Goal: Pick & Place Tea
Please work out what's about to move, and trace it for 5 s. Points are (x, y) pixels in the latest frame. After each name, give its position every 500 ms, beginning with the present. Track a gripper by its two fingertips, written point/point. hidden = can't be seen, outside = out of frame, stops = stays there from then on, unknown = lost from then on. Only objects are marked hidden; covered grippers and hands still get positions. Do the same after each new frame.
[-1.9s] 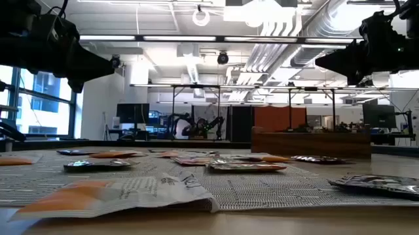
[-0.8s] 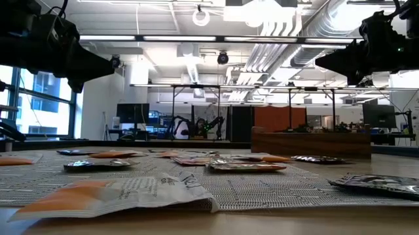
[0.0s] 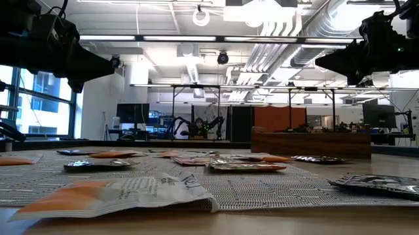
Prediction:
robot's left gripper: (114, 72)/(113, 67) (114, 72)/(113, 67) (114, 72)/(113, 67) (114, 72)/(113, 67) (114, 72)/(113, 67) (114, 72)/(113, 67) (116, 58)/(115, 52) (117, 53)/(117, 50) (117, 47)/(115, 43) (113, 25)/(112, 19) (121, 39)/(122, 30)
robot's right gripper: (315, 62)/(315, 62) (315, 62)/(315, 62) (315, 62)/(315, 62) (315, 62)/(315, 62) (315, 62)/(315, 62) (315, 62)/(315, 62) (315, 62)/(315, 62) (316, 51)/(316, 51) (319, 31)/(318, 33) (299, 38)/(297, 42) (245, 80)/(246, 82)

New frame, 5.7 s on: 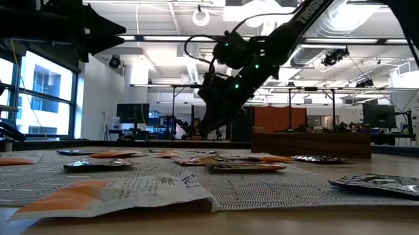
dark green foil tea packet: (202, 152) (202, 152) (202, 152) (202, 152) (202, 152) (201, 152) (201, 151) (211, 149) (223, 143) (278, 117) (271, 126)
robot's right gripper: (200, 132)/(204, 133) (205, 151)/(209, 150) (212, 154)/(212, 154) (205, 147)/(207, 147) (212, 145)/(217, 145) (221, 158)/(226, 157) (222, 158)/(222, 158) (218, 142)/(218, 142) (232, 127)/(232, 127) (280, 103)/(280, 103) (277, 114)/(277, 114)

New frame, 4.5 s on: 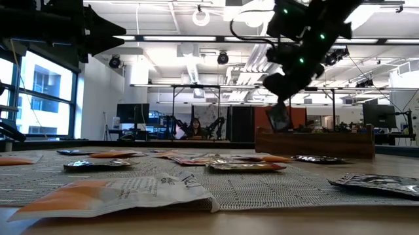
dark green foil tea packet: (278, 117) (271, 126) (276, 132) stops
dark foil tea packet: (319, 160) (319, 160) (319, 160) (319, 160) (319, 160) (319, 160) (319, 160) (319, 160) (309, 159) (296, 158) (286, 157)
robot's left gripper: (126, 41)/(128, 32) (126, 41)/(128, 32) (126, 41)/(128, 32) (126, 41)/(128, 32) (126, 41)/(128, 31) (134, 43)/(136, 33) (138, 46)/(140, 36) stops
robot's right gripper: (280, 103)/(280, 103) (277, 114)/(277, 114) (279, 118)/(280, 117) (254, 98)/(259, 98) (237, 84)/(240, 85) (249, 96)/(247, 99) (326, 142)/(311, 143) (328, 143)/(302, 138) (318, 174)/(296, 167) (272, 139)/(271, 144) (296, 152)/(282, 147)

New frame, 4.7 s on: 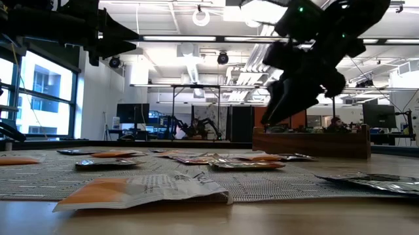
dark foil tea packet: (291, 157) (283, 157) (273, 146) (249, 95) (225, 45) (224, 51) (224, 57) (222, 63) (219, 69) (220, 74) (225, 66)
robot's left gripper: (138, 46)/(140, 36) (138, 46)/(140, 36) (138, 46)/(140, 36) (138, 38)/(140, 28) (157, 38)/(159, 27) (213, 60)/(222, 50) (216, 62)/(221, 58) (217, 63)/(218, 62) (208, 77)/(208, 77) (210, 79)/(210, 79) (220, 66)/(220, 66)
robot's right gripper: (270, 124)/(261, 123) (295, 163)/(285, 158) (296, 170)/(291, 167) (263, 118)/(263, 118) (227, 52)/(228, 53) (228, 71)/(229, 71) (226, 65)/(227, 65) (223, 63)/(225, 64) (230, 74)/(233, 74) (228, 55)/(226, 61) (228, 55)/(227, 62)

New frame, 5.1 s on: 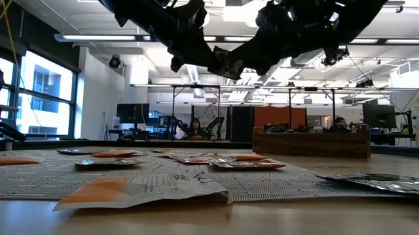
dark foil tea packet: (227, 64) (228, 63) (233, 81) (255, 91) (272, 104) (273, 121) (269, 124) (272, 123) (269, 126) stops
robot's left gripper: (220, 66)/(220, 66) (221, 66)/(221, 66) (220, 67)/(220, 67) (216, 69)/(216, 68) (210, 57)/(211, 57) (206, 53)/(207, 53) (206, 54)/(207, 53) (206, 54)/(207, 54) (206, 54)/(207, 54) (206, 54)/(207, 54) (209, 52)/(210, 51)
robot's right gripper: (228, 56)/(226, 61) (227, 56)/(227, 56) (234, 77)/(234, 77) (241, 80)/(241, 80) (271, 101)/(271, 101) (273, 121)/(273, 121) (270, 122)/(270, 122) (273, 119)/(273, 119) (269, 119)/(271, 120) (270, 123)/(277, 124) (264, 107)/(267, 108)

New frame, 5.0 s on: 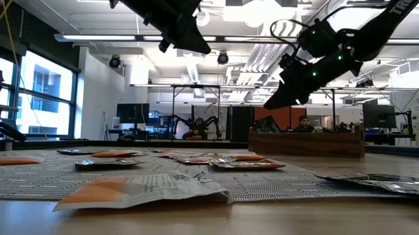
dark foil tea packet: (268, 127) (268, 127) (271, 126) (274, 125) (275, 128) (274, 131) (273, 134) stops
robot's left gripper: (209, 52)/(210, 51) (210, 52)/(210, 51) (207, 56)/(207, 56) (205, 58)/(205, 58) (205, 57)/(206, 57) (198, 48)/(198, 48) (197, 37)/(198, 37) (190, 31)/(191, 30) (161, 50)/(162, 49) (170, 39)/(170, 38) (171, 19)/(172, 18)
robot's right gripper: (264, 107)/(267, 108) (266, 122)/(270, 123) (266, 121)/(267, 121) (275, 116)/(275, 116) (275, 113)/(277, 114) (266, 106)/(269, 107) (278, 133)/(278, 133) (255, 94)/(255, 94) (250, 74)/(249, 75) (284, 40)/(264, 52) (382, 153)/(332, 154)

